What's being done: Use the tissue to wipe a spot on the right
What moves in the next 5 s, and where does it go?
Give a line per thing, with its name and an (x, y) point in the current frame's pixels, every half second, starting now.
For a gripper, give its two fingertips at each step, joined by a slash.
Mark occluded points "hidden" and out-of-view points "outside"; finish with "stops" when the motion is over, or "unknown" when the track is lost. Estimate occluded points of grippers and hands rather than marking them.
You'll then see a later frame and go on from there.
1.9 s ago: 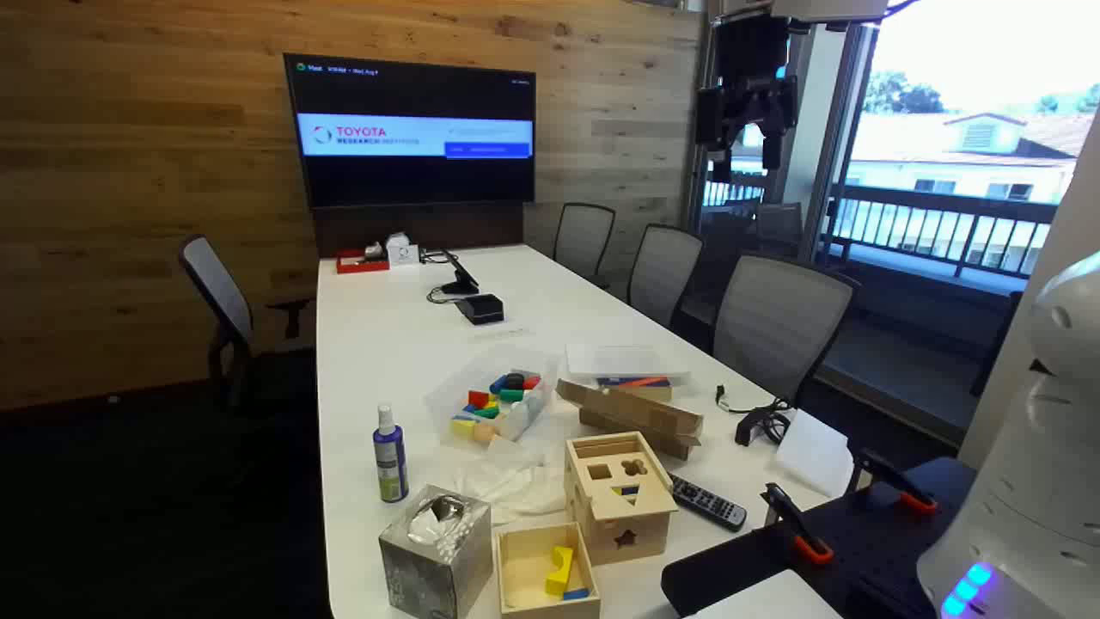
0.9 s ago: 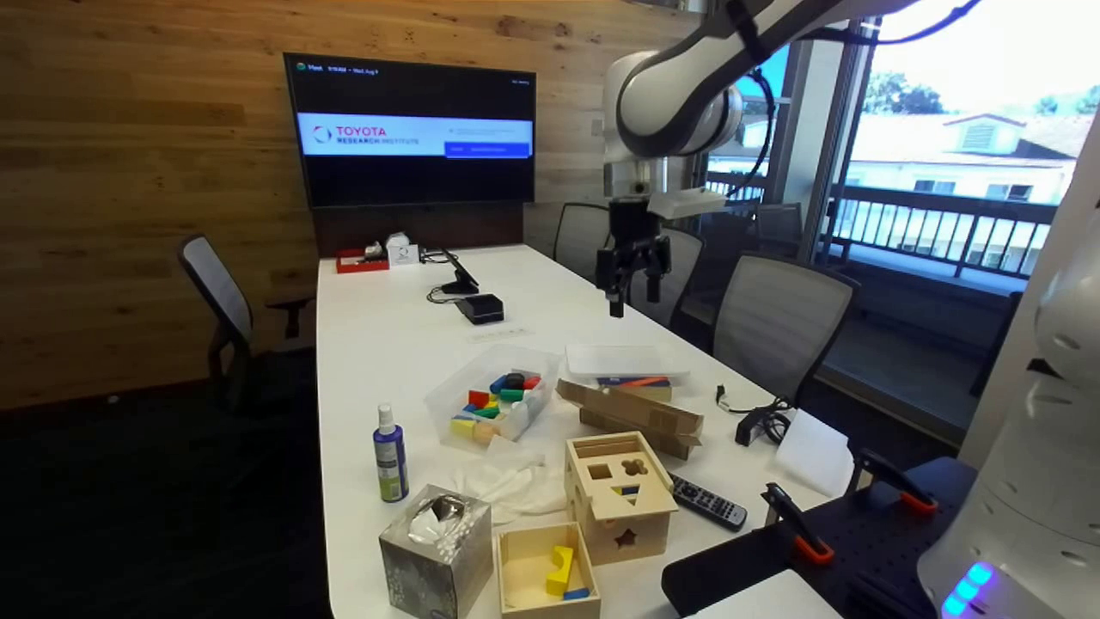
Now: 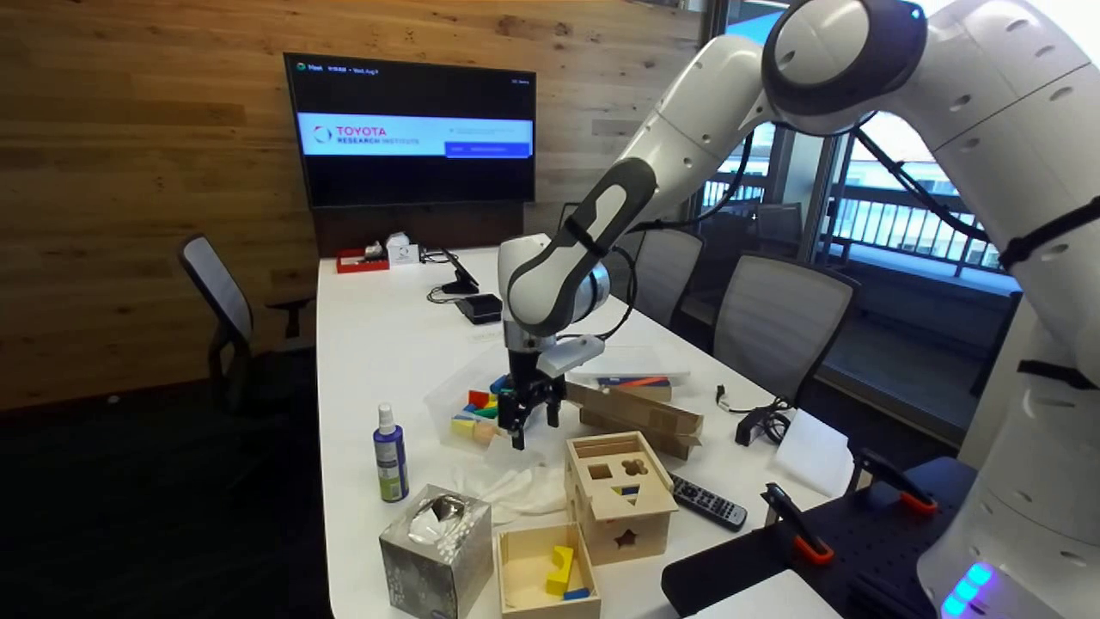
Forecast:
white tissue: (509, 485) (509, 485) (509, 485) (509, 485) (509, 485) (511, 486) (524, 466) (581, 423) (682, 425) (751, 432) (760, 463)
gripper: (551, 425)/(520, 446) (546, 453)/(515, 474) (544, 472)/(514, 494) (539, 483)/(513, 503) (525, 487)/(516, 494) (525, 490)/(523, 492) (544, 456)/(541, 458) (588, 416)/(585, 418) (691, 423)/(687, 425) (767, 433)/(763, 434) (770, 466)/(765, 465)

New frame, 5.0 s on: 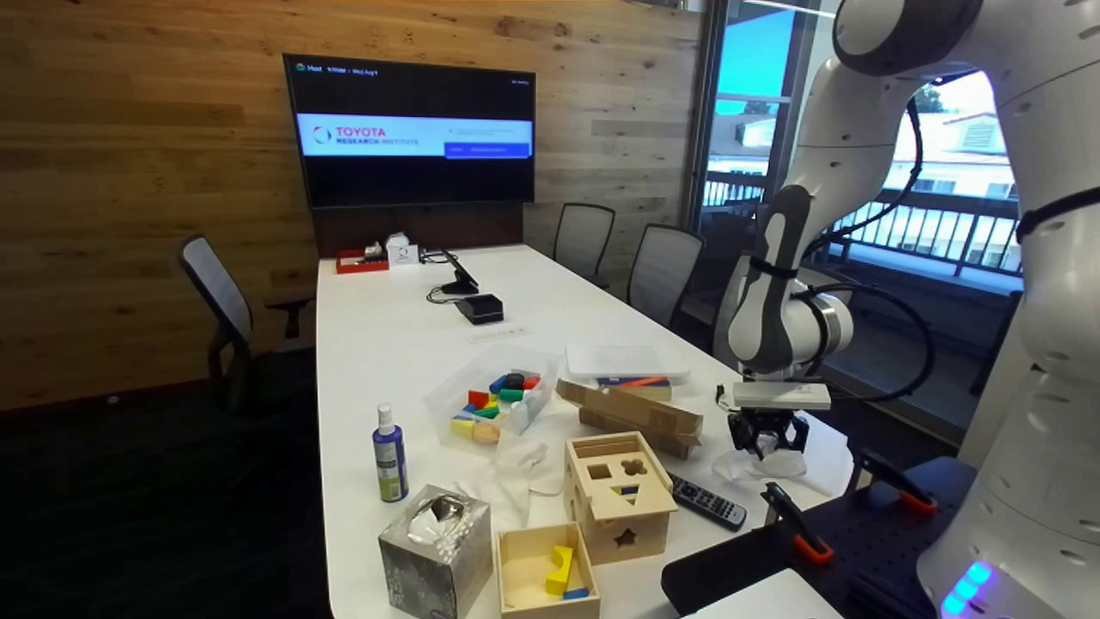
white tissue: (760, 463) (755, 490) (761, 499) (757, 482) (742, 469) (748, 481) (750, 486) (747, 479) (744, 473) (745, 474) (750, 485)
gripper: (770, 466)/(765, 465) (761, 503)/(756, 503) (770, 508)/(765, 508) (767, 488)/(762, 487) (743, 473)/(739, 472) (736, 485)/(732, 484) (766, 511)/(761, 510) (788, 505)/(783, 504) (763, 483)/(759, 483) (735, 475)/(731, 473) (738, 488)/(734, 486)

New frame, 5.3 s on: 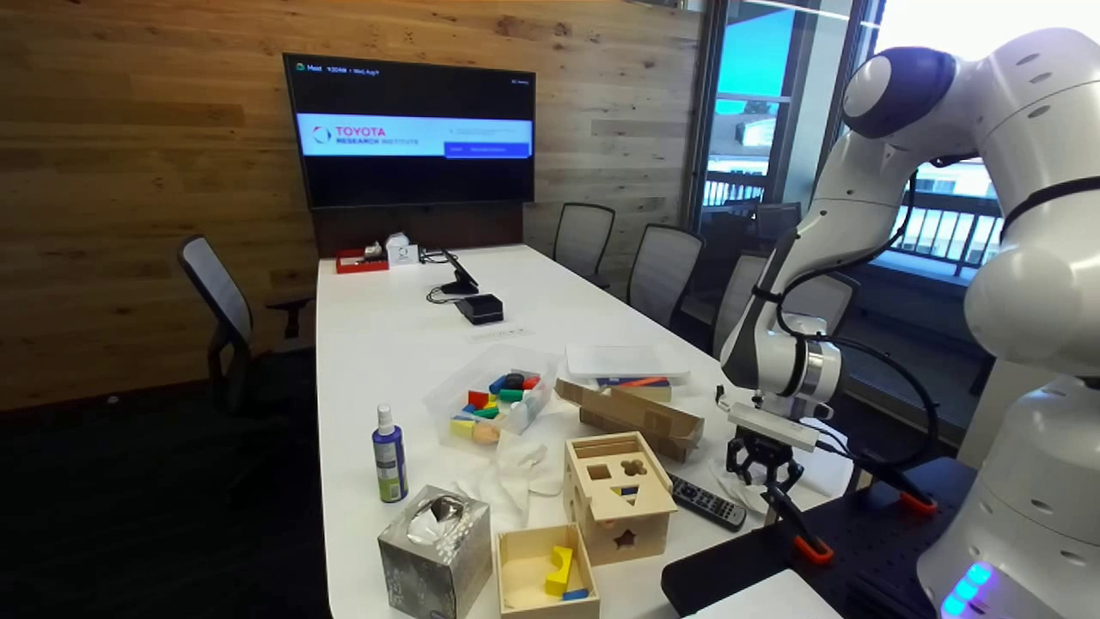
white tissue: (753, 492) (761, 483) (768, 475) (759, 477) (750, 479) (748, 484) (769, 490) (763, 476) (747, 448) (731, 420) (686, 374)
gripper: (759, 500)/(754, 498) (791, 502)/(787, 500) (778, 481)/(774, 480) (752, 461)/(747, 460) (743, 467)/(739, 465) (758, 495)/(753, 493) (791, 504)/(786, 502) (774, 488)/(770, 487) (755, 483)/(751, 482) (745, 444)/(740, 443) (704, 372)/(700, 372)

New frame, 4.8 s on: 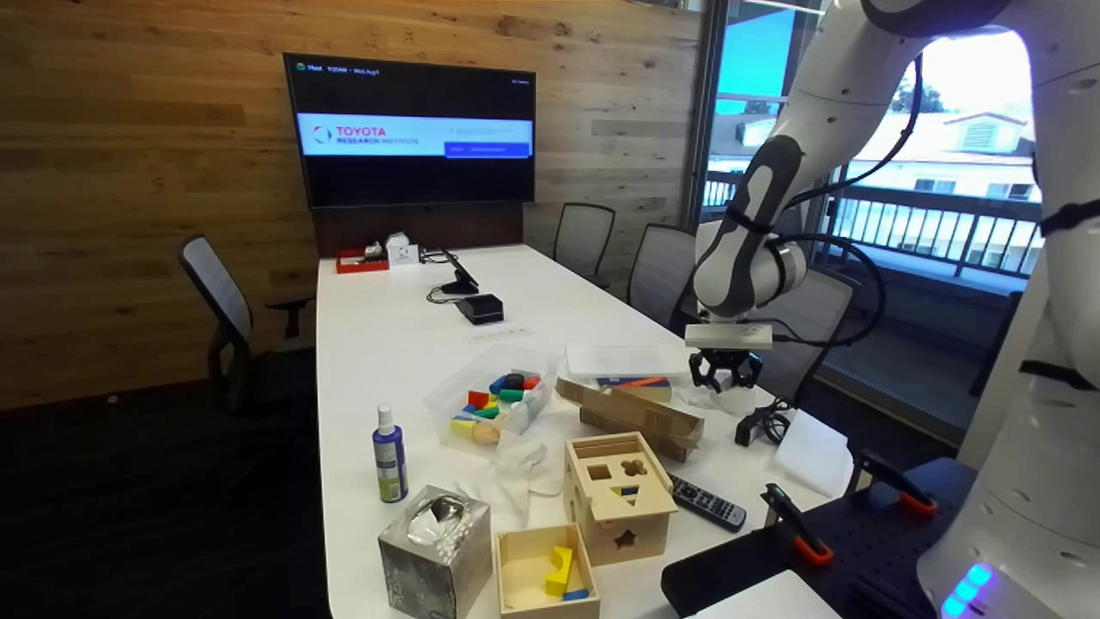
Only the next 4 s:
white tissue: (715, 397) (644, 345) (576, 359) (553, 401) (531, 442) (529, 472) stops
gripper: (729, 401)/(724, 400) (652, 344)/(649, 344) (589, 360)/(586, 361) (552, 399)/(549, 399) (540, 443)/(539, 444) (553, 466)/(552, 467) (546, 440)/(545, 443) (545, 387)/(539, 395) (572, 358)/(553, 369)

